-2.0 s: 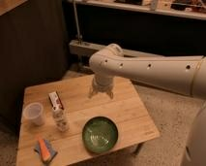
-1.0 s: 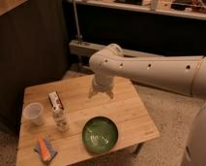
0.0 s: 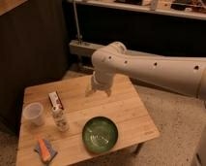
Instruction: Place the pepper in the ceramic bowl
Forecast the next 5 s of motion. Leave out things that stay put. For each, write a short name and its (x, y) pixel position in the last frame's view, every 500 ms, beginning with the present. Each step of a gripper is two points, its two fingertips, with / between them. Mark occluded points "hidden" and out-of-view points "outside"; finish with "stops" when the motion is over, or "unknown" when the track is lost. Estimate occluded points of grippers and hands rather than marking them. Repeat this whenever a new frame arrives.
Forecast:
robot's right gripper: (87, 94)/(107, 93) (59, 102)/(81, 96) (41, 111)/(66, 102) (37, 114)/(59, 105) (14, 129)/(38, 116) outside/(27, 132) (18, 147)/(41, 130) (34, 137)/(51, 124) (31, 150)/(48, 137) (29, 157)/(46, 142) (31, 157)/(48, 143)

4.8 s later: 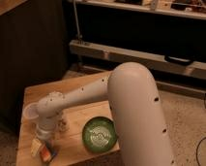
orange pepper: (44, 151) (44, 151) (44, 151) (44, 151) (44, 151) (44, 151) (45, 150) (46, 148) (50, 143) (66, 133) (82, 125)
robot's right gripper: (30, 157)/(48, 143) (29, 158)/(47, 143) (29, 158)/(47, 144) (31, 159)/(49, 144) (31, 157)/(50, 142) (31, 157)/(50, 142) (33, 156)/(50, 142) (39, 150)/(44, 147) (45, 145)/(46, 144) (58, 132)/(59, 131) (80, 119)/(81, 118)

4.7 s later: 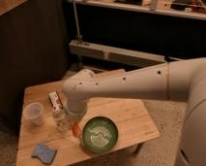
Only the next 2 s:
orange pepper: (75, 127) (87, 123) (98, 129) (98, 132) (100, 132)
robot's right gripper: (70, 124)/(71, 124) (82, 120)/(83, 119) (93, 126)/(96, 125) (90, 131)/(106, 126) (85, 132)/(105, 127)

